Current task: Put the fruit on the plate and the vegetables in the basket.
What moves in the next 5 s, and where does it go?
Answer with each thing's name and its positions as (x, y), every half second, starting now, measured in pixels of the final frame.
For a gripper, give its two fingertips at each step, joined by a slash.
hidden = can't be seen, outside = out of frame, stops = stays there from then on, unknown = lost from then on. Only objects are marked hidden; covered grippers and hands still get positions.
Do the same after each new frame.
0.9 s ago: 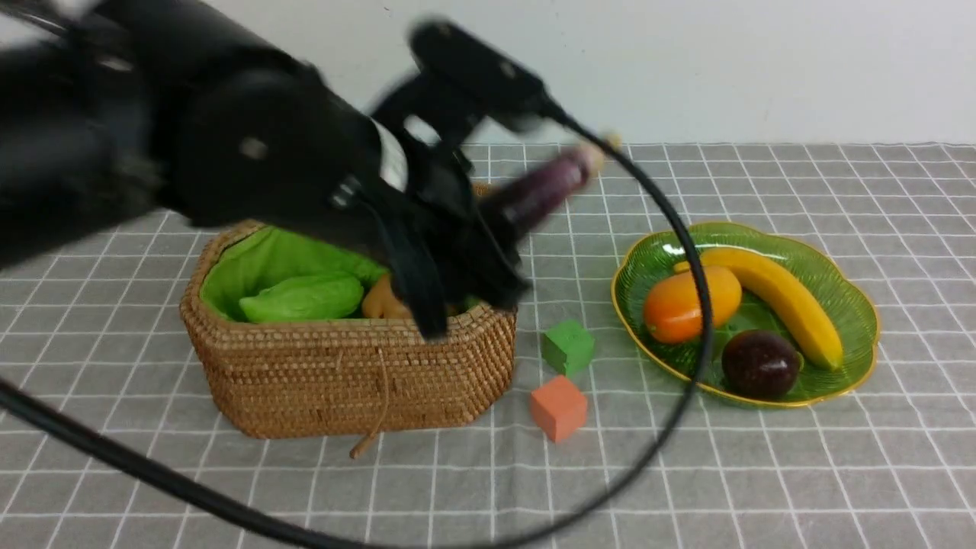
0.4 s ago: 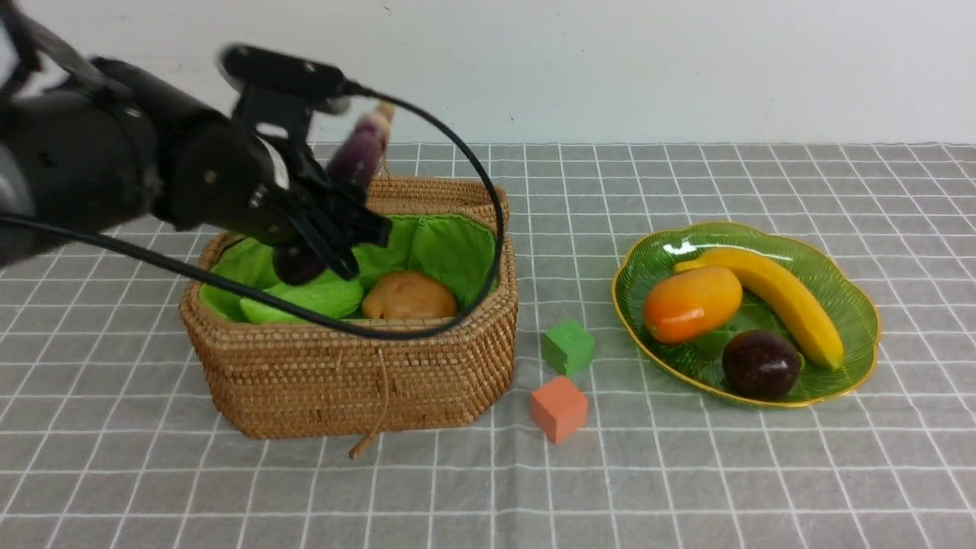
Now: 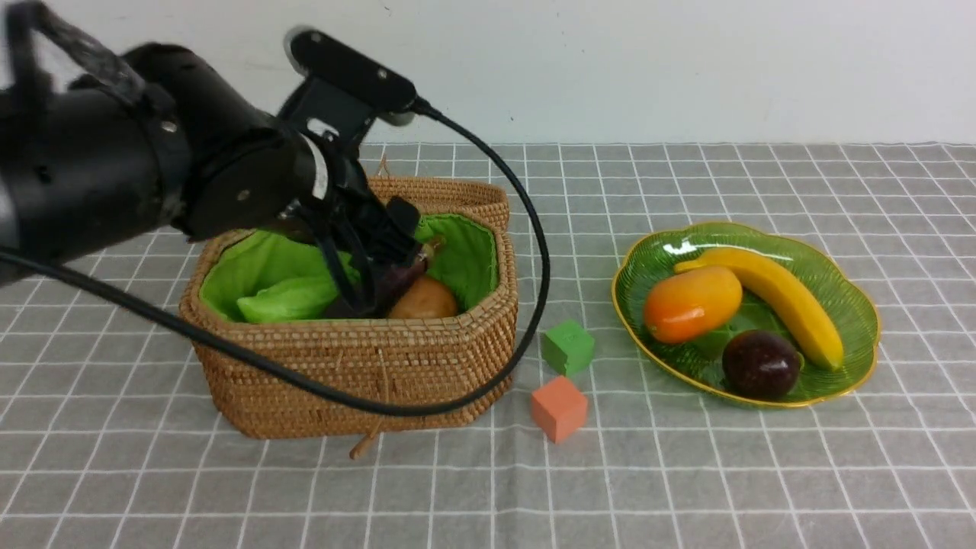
robot's left gripper: (319, 199)/(395, 243) outside outside outside outside outside outside stops

